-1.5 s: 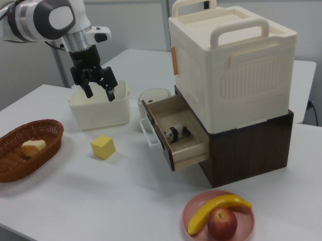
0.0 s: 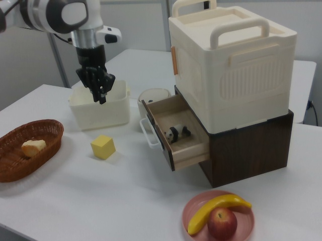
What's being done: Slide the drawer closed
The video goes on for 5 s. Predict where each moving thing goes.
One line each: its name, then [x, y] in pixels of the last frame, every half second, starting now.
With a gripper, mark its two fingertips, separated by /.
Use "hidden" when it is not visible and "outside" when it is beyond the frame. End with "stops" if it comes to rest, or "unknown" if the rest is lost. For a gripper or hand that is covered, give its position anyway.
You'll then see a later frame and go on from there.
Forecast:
wooden drawer with white handle: [177, 131] [177, 131] [178, 131] [180, 130] [181, 130] [191, 127] [202, 124] [208, 123] [212, 121] stops
gripper: [105, 104]/[99, 102] [113, 117]/[113, 117] [123, 125]/[123, 125] [135, 133]/[135, 133] [145, 131]/[145, 131] [156, 130]/[156, 130] [167, 127]/[167, 127] [174, 127]/[174, 127] [177, 127]/[177, 127] [179, 124]/[179, 124] [162, 124]/[162, 124]

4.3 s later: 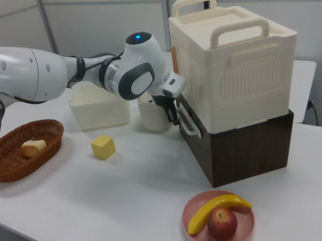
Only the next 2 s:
gripper: [179, 124]/[179, 124] [177, 125]/[177, 125] [140, 122]/[140, 121] [108, 98]/[97, 95] [108, 98]/[86, 96]

